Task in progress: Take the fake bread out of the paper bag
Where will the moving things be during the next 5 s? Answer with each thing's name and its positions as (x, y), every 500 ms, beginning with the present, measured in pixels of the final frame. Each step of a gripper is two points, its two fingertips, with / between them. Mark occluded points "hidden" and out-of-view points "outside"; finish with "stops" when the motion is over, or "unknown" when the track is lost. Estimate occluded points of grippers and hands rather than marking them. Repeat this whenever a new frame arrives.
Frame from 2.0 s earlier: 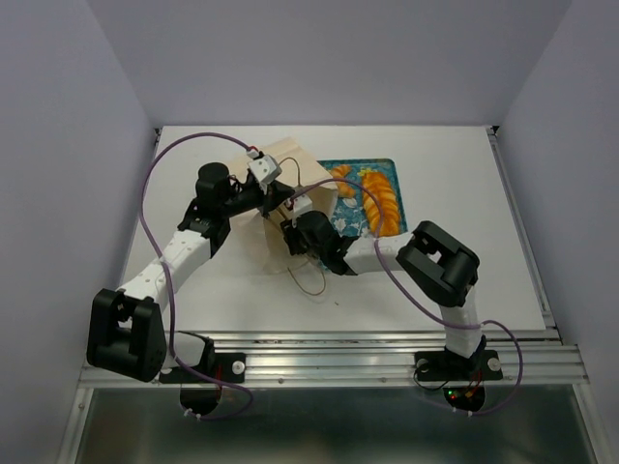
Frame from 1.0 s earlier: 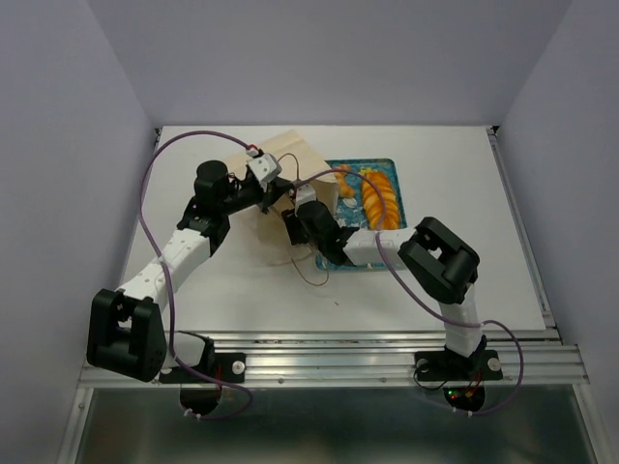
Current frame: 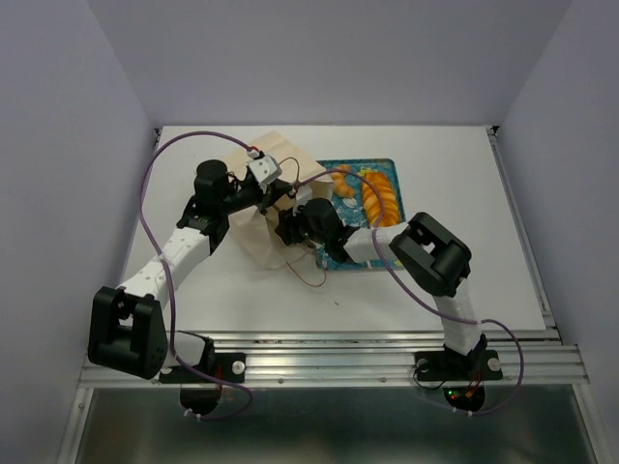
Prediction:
beige paper bag: (275, 196) (275, 195) (278, 199) (274, 196) (258, 192) (252, 209) (264, 206) (267, 197) (278, 193) (291, 188) (272, 174)
metal tongs: (283, 217) (282, 217) (291, 216) (297, 214) (279, 209) (274, 225) (271, 240) (269, 236) (273, 225) (286, 225) (303, 204)
flat oval orange bread: hidden hidden hidden hidden hidden hidden hidden hidden hidden (286, 189) (303, 167)
robot's left gripper: (293, 187)/(293, 187) (294, 187)/(294, 187) (294, 187)/(294, 187) (289, 182)/(289, 182) (288, 179)/(288, 179) (286, 198)/(286, 198) (296, 207)/(296, 207) (291, 217)/(291, 217) (290, 217)/(290, 217) (286, 191)/(286, 191) (278, 163)/(278, 163)
robot's right gripper: (273, 231)/(284, 223) (274, 225)/(283, 221) (284, 222)/(292, 219) (291, 215)/(297, 213) (267, 210)/(280, 209) (259, 240)/(271, 238) (255, 251)/(267, 250) (259, 236)/(274, 237) (265, 221)/(267, 222) (279, 222)/(279, 222) (299, 205)/(299, 205)

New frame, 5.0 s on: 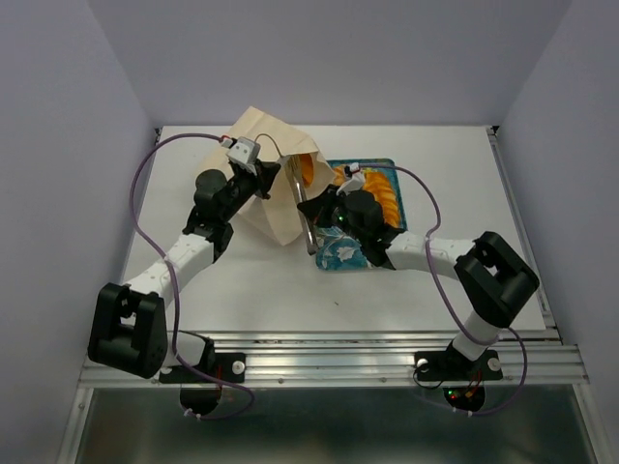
beige paper bag: (272, 174) (251, 160) (233, 166) (229, 166) (223, 174) (219, 176) (219, 178) (219, 179) (219, 179) (218, 184) (218, 191)
metal tongs: (303, 204) (307, 212) (349, 228) (352, 245) (343, 250) (346, 254) (361, 244) (372, 240) (388, 208) (428, 179) (440, 194)
flat oval orange bread: (303, 167) (294, 168) (345, 183) (343, 212) (323, 212) (325, 222) (346, 215) (353, 214) stops
robot's left gripper: (278, 163)/(278, 163) (266, 140)/(266, 140) (258, 144)/(258, 144) (242, 139)/(242, 139) (240, 145)/(240, 145) (238, 147)/(238, 147) (239, 150)/(239, 150) (240, 149)/(240, 149) (240, 149)/(240, 149) (242, 156)/(242, 156) (240, 167)/(269, 178)
robot's right gripper: (299, 205)/(299, 205) (300, 212)/(300, 212) (346, 231)/(346, 231) (349, 248)/(349, 248) (339, 252)/(339, 252) (339, 261)/(339, 261) (359, 246)/(359, 246) (369, 237)/(372, 243) (381, 207)/(384, 212) (424, 170)/(432, 176) (434, 195)/(450, 202)

